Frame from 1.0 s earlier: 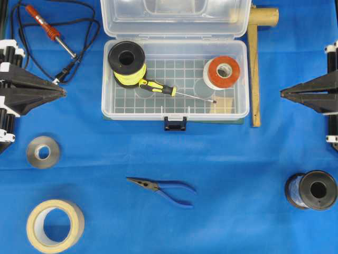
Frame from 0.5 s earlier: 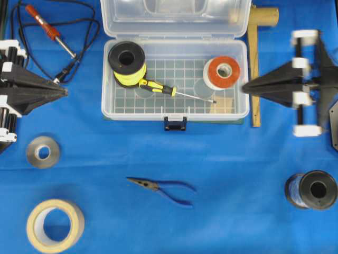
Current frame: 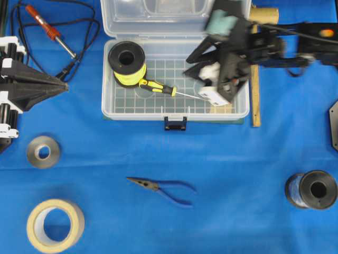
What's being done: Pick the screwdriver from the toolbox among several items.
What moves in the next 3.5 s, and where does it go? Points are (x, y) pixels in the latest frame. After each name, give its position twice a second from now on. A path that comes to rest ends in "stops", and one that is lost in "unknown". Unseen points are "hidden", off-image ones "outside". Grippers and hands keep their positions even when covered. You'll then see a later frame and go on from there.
yellow and black screwdriver: (175, 92) (175, 92) (175, 92) (181, 91) (189, 114) (184, 170) (175, 171) (175, 169)
robot's right gripper: (194, 65) (169, 79) (165, 85) (171, 78) (182, 109) (166, 165) (158, 165) (165, 153)

